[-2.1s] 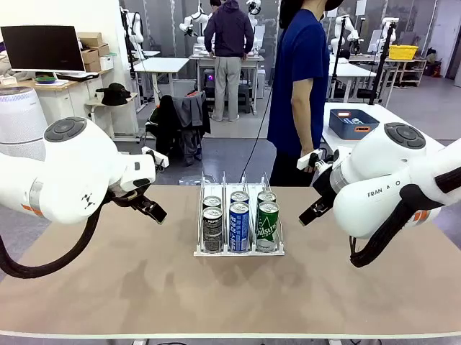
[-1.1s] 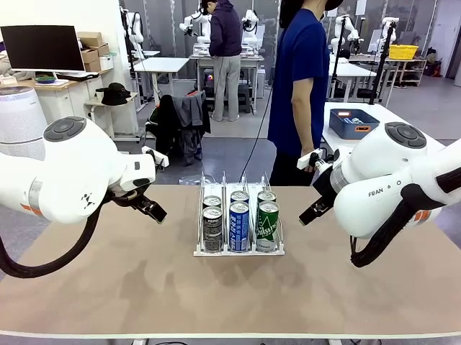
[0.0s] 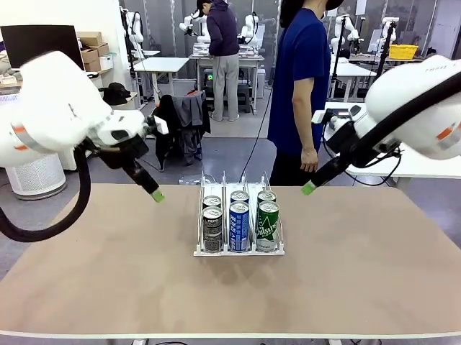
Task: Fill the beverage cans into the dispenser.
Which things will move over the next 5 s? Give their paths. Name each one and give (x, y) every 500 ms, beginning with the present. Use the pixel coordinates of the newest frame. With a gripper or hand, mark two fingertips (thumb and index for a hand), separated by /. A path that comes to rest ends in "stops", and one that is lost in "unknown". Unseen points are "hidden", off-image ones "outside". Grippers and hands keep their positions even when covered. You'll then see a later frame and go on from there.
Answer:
robot's left gripper: (160, 201)/(148, 187) (155, 171)/(148, 160) (153, 178)/(149, 168) (116, 136)/(125, 133) (106, 91)/(98, 82) (109, 93)/(96, 82) (108, 89)/(95, 79) (109, 89)/(96, 79) (109, 85)/(95, 75) (112, 66)/(94, 57) (108, 47)/(87, 38)
robot's right gripper: (319, 184)/(305, 192) (331, 166)/(320, 173) (331, 167)/(320, 174) (335, 123)/(335, 125) (354, 75)/(351, 76) (360, 60)/(352, 64) (359, 62)/(352, 65) (361, 61)/(353, 64) (366, 51)/(356, 55) (370, 41)/(359, 44) (377, 28)/(365, 31)

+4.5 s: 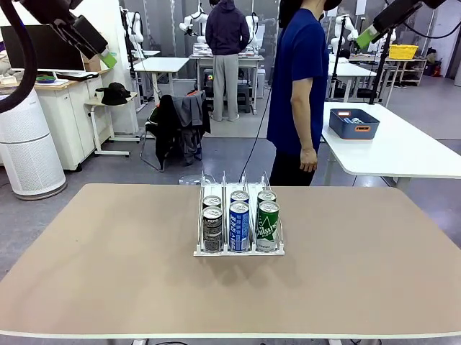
robot's left gripper: (112, 66)/(94, 57) (108, 47)/(87, 38) (111, 50)/(91, 41) (123, 40)/(103, 34) (126, 22)/(112, 18) (124, 22)/(111, 18) (124, 21)/(111, 17) (124, 21)/(111, 17) (127, 16)/(112, 14) (129, 12)/(114, 11) (129, 12)/(114, 11)
robot's right gripper: (370, 41)/(359, 44) (377, 28)/(365, 31) (378, 28)/(365, 30) (385, 26)/(375, 26) (396, 2)/(386, 3) (397, 1)/(386, 3) (397, 0)/(387, 2) (397, 0)/(387, 2) outside stops

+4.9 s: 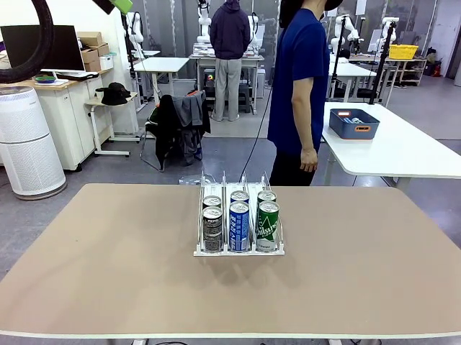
blue-gray plastic basket: (354, 124) (354, 124) (354, 124) (354, 124) (354, 124) (354, 124) (354, 124) (354, 124) (354, 124) (354, 121) (357, 90)
hand on the left: (316, 169)/(310, 172) (316, 169)/(310, 172) (316, 169)/(310, 172) (315, 169)/(310, 172) (315, 169)/(310, 172) (315, 169)/(310, 172) (315, 169)/(310, 172) (315, 169)/(310, 172) (366, 121)/(364, 129) (368, 120)/(369, 127) (370, 89)/(372, 96)
hand on the right: outside outside outside outside outside outside outside outside (341, 106)/(345, 107) (343, 105)/(349, 106) (344, 73)/(351, 74)

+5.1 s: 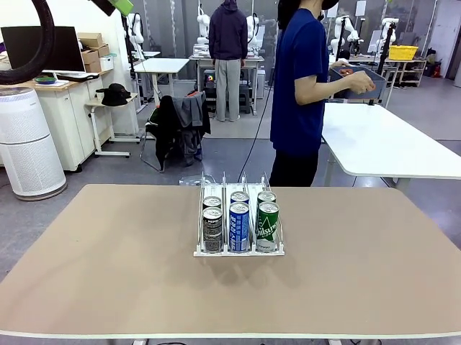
blue-gray plastic basket: (357, 83) (354, 82) (329, 90) (303, 98) (268, 103) (244, 109) (229, 114) (230, 120) (237, 120) (243, 121) (251, 122)
hand on the left: (371, 81)/(373, 88) (367, 80)/(369, 86) (323, 82)/(326, 91) (280, 85)/(283, 96) (233, 87)/(233, 98) (206, 93)/(204, 102) (191, 99)/(189, 108) (191, 105)/(188, 113) (199, 103)/(195, 110) (206, 107)/(200, 112) (231, 98)/(228, 106)
hand on the right: (344, 65)/(352, 66) (344, 64)/(350, 65) (332, 71)/(342, 74) (321, 78)/(334, 83) (301, 86)/(309, 94) (284, 93)/(286, 103) (270, 98)/(271, 109) (271, 104)/(272, 113) (277, 103)/(281, 114) (278, 106)/(287, 119) (286, 98)/(294, 109)

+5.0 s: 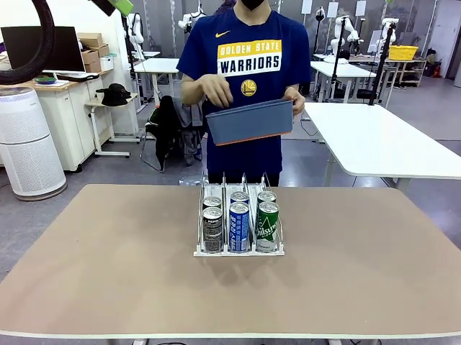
black beverage can: hidden hidden (230, 73) (190, 56) (148, 62) (147, 65) (147, 68) (146, 71) (147, 71) (145, 74) (140, 73)
hand on the left: (231, 98)/(228, 106) (254, 109)/(244, 116) (232, 81)/(236, 91) (201, 58)/(186, 66) (162, 59)/(135, 70) (162, 64)/(133, 72) (163, 66)/(133, 75) (162, 69)/(134, 78) (163, 68)/(133, 76) (161, 70)/(133, 78) (157, 68)/(128, 79)
hand on the right: (286, 98)/(294, 109) (291, 102)/(300, 111) (292, 109)/(300, 117) (290, 113)/(297, 120) (287, 112)/(295, 119) (287, 115)/(295, 121) (287, 111)/(295, 119) stops
robot's left gripper: (129, 12)/(114, 11) (129, 12)/(114, 11) (129, 12)/(114, 11) (129, 12)/(114, 11) (129, 12)/(114, 11) (129, 12)/(114, 11) (129, 12)/(114, 11) (129, 15)/(114, 13) (121, 40)/(106, 31) (129, 54)/(116, 42) (135, 60)/(123, 47)

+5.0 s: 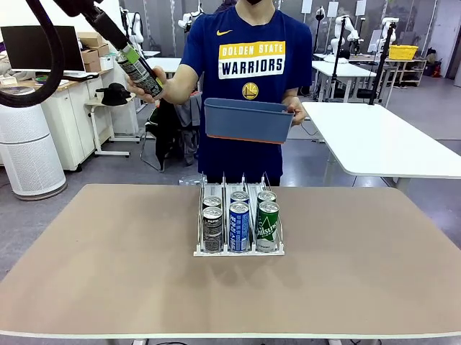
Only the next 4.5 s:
robot's left gripper: (135, 60)/(123, 47) (137, 59)/(125, 46) (139, 63)/(127, 50) (138, 68)/(127, 55) (141, 71)/(129, 58) (142, 71)/(134, 62) stops

